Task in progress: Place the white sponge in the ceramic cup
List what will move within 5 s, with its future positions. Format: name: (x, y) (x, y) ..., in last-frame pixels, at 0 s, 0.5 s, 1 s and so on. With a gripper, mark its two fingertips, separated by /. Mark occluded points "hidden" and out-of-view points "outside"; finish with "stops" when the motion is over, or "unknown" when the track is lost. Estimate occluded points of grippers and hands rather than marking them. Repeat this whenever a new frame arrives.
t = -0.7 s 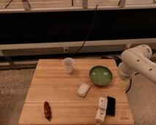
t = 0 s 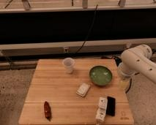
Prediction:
robot's right gripper: (120, 91)/(116, 73) (120, 91)/(116, 73) (120, 91)/(115, 73) (111, 92)/(106, 75) (106, 93)/(100, 76) (103, 94)/(94, 78) (99, 95)/(89, 81) (96, 96)/(85, 82) (95, 96)/(83, 84) (94, 96)/(82, 85) (93, 98)/(81, 88)

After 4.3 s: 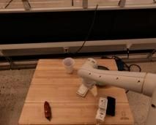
robot's right gripper: (94, 96)/(82, 85) (93, 98)/(81, 87) (93, 99)/(80, 88) (92, 99)/(80, 89) (92, 99)/(80, 90) (92, 100)/(79, 91) stops

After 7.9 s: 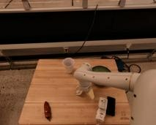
white sponge: (83, 89) (85, 90) (86, 89) (82, 82) (77, 72) (73, 65) (71, 64) (71, 65) (70, 65) stops
robot's right gripper: (91, 100)/(78, 92) (89, 97)/(83, 93) (85, 92)/(84, 92) (82, 85)/(81, 85) (77, 73)/(76, 73) (74, 67)/(73, 66) (75, 67)/(68, 62) (78, 68)/(67, 57) (74, 67)/(63, 56) (74, 69)/(63, 59) (71, 69)/(60, 59)

